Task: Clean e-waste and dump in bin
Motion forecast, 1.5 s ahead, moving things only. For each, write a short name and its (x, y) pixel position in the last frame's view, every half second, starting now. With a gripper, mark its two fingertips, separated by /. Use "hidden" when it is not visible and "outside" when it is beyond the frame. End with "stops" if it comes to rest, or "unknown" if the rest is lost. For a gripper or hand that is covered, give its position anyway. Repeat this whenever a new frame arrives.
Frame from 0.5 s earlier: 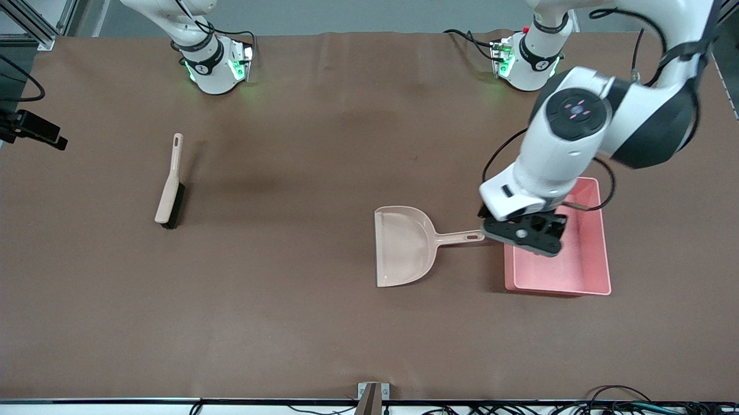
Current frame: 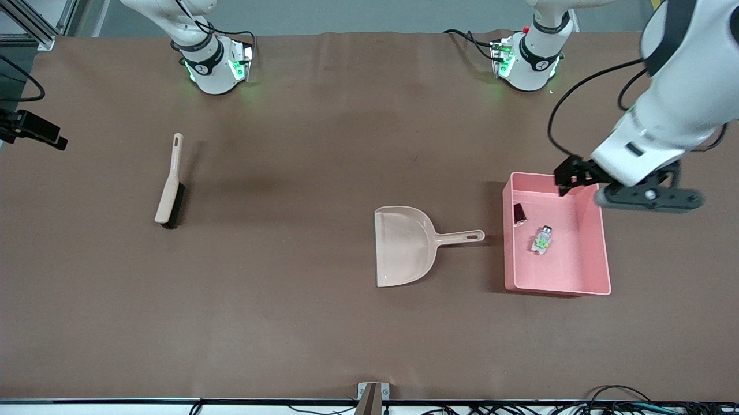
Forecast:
robot's left gripper: (563, 193)/(613, 197) (592, 161)/(641, 160) (595, 147)/(642, 146) (608, 146)/(655, 145)

